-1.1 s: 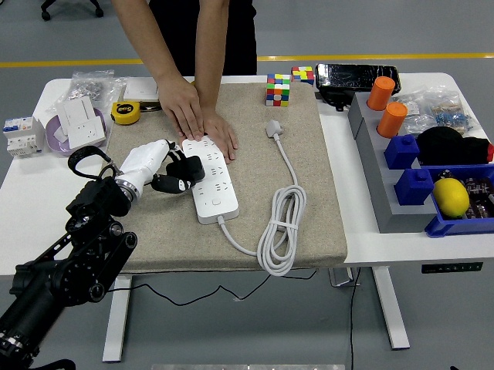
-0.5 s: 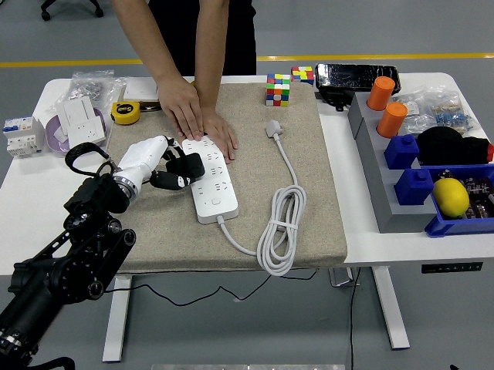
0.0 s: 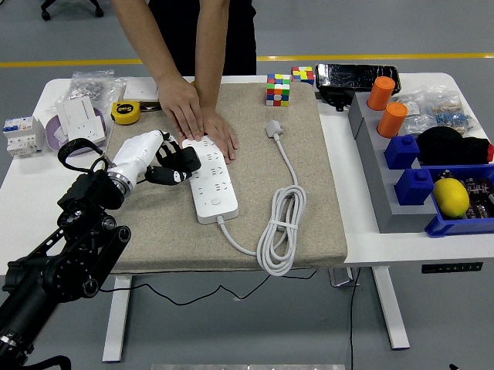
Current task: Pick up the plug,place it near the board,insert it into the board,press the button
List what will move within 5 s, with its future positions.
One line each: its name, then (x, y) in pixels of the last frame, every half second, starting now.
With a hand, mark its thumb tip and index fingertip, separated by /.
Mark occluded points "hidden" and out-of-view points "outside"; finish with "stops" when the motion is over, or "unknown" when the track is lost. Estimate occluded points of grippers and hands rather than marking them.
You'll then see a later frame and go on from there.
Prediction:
black power adapter plug: (184, 160) (153, 155) (147, 168) (150, 176) (148, 183) stops
white and black robot hand: (189, 175)/(179, 150) (161, 170)/(150, 145) (155, 183)/(144, 159) (158, 190)/(147, 166) (163, 186)/(151, 160) (155, 141)/(141, 131) (65, 101)/(83, 98) (34, 103)/(61, 100) (48, 107)/(73, 105) (59, 110)/(85, 112) (67, 114)/(90, 117)
human hand on the left: (198, 110)/(202, 134) (198, 110)/(202, 134) (199, 110)/(202, 134) (199, 110)/(202, 134) (200, 109)/(202, 134) (199, 99)/(201, 122) (155, 18)/(157, 25) outside outside outside outside
human hand on the right: (181, 148)/(215, 160) (181, 150)/(215, 160) (180, 150)/(215, 160) (180, 150)/(215, 160) (179, 149)/(215, 160) (179, 142)/(216, 156) (203, 75)/(218, 95) outside outside outside outside

